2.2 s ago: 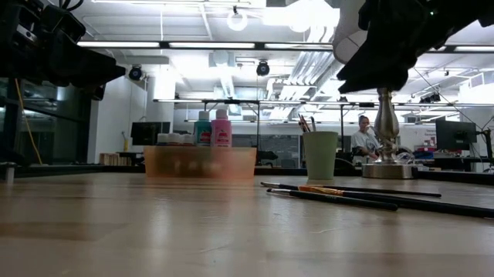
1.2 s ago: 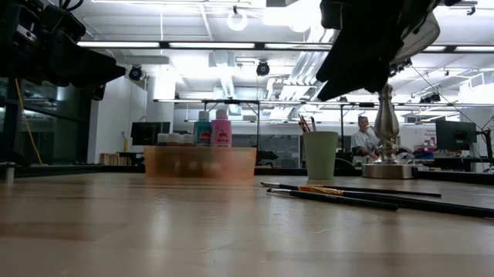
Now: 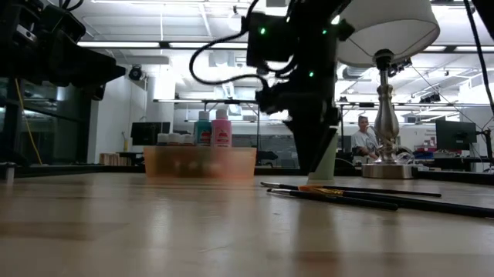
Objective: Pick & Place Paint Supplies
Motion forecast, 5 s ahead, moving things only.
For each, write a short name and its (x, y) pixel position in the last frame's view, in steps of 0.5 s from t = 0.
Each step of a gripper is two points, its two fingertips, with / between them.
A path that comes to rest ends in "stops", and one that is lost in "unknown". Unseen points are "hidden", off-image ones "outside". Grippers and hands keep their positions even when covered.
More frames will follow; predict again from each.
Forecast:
thin black paintbrush: (365, 190) (365, 190) (365, 190) (366, 189) (367, 180) (369, 164) (366, 134) (374, 103) (367, 94) (359, 84) (347, 81)
robot's right gripper: (307, 173)/(313, 170) (301, 188)/(308, 185) (304, 189)/(306, 188) (309, 195)/(310, 195) (310, 188)/(310, 188) (309, 138)/(309, 138) (329, 93)/(329, 93) (354, 60)/(354, 60) (368, 33)/(368, 33) (374, 26)/(374, 26) (342, 43)/(342, 43)

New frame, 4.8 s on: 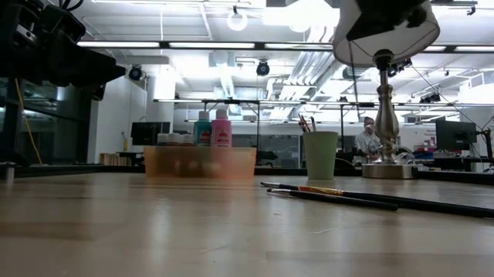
thin black paintbrush: (354, 78) (337, 86) (322, 97) (318, 126) (314, 144) stops
robot's right gripper: (349, 38)/(349, 38) (328, 51)/(328, 51) (318, 59)/(318, 59) (309, 90)/(310, 90) (319, 103)/(327, 103) (324, 83)/(330, 89) (334, 72)/(338, 82) (335, 78)/(336, 91) (294, 92)/(301, 103) (262, 147)/(274, 149) (261, 176)/(273, 175)

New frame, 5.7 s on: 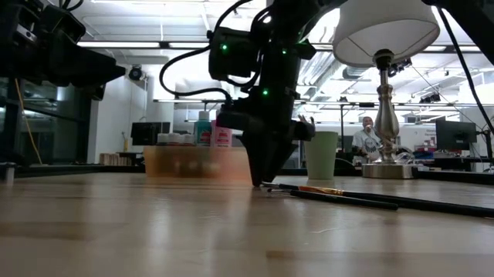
black paintbrush with silver ferrule: (327, 191) (328, 189) (337, 163) (361, 91) (396, 83) (404, 77) (380, 75) (341, 68) (324, 79) (314, 110) (317, 145)
black paintbrush: (428, 203) (434, 202) (457, 199) stops
black paintbrush with orange bristles: (398, 202) (401, 202) (413, 205) stops
robot's right gripper: (259, 189)/(268, 188) (266, 192)/(267, 192) (271, 162)/(271, 162) (318, 63)/(318, 63) (363, 45)/(363, 45) (371, 38)/(371, 38) (347, 43)/(347, 43) (318, 34)/(318, 34) (314, 46)/(314, 46) (308, 79)/(308, 79) (303, 93)/(308, 93)

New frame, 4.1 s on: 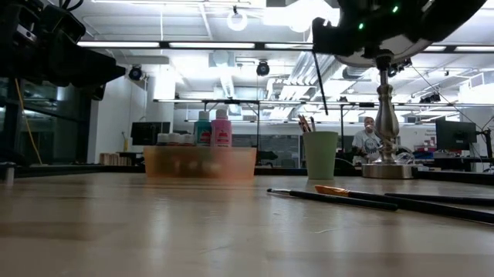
black paintbrush with silver ferrule: (320, 82) (315, 117) (317, 146) stops
robot's right gripper: (313, 51)/(313, 51) (307, 85)/(307, 85) (301, 93)/(309, 94) (314, 79)/(325, 82) (343, 64)/(349, 72) (397, 64)/(392, 86) outside/(485, 113) outside outside outside outside

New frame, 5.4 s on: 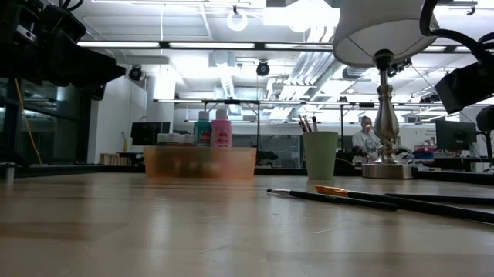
black paintbrush: (456, 201) (464, 183) (438, 140) (370, 110) (349, 107) (343, 105) (338, 109) (320, 138) (315, 145) stops
robot's right gripper: outside outside outside (401, 106)/(401, 105) (375, 95)/(375, 95) (365, 81)/(365, 81) (353, 84)/(353, 84) (352, 100)/(350, 99) (354, 94)/(346, 83) (388, 81)/(391, 80) (415, 72)/(419, 81)

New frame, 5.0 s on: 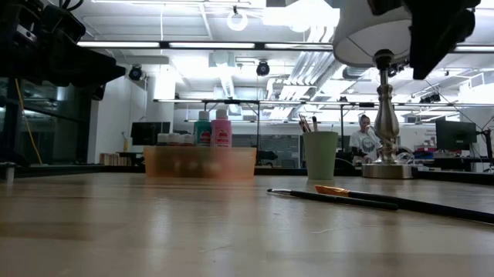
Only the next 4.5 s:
black paintbrush with orange bristles: (413, 205) (413, 205) (413, 205) (413, 205) (413, 205) (417, 205) (421, 205) (398, 128) (370, 102) (341, 88)
robot's right gripper: (415, 72)/(419, 81) (379, 118)/(390, 133) (315, 159)/(331, 164) (315, 176)/(330, 176) (315, 193)/(329, 191) (322, 194)/(326, 193) (327, 193)/(327, 193) (317, 116)/(317, 116) (322, 34)/(322, 34) (331, 48)/(331, 48)

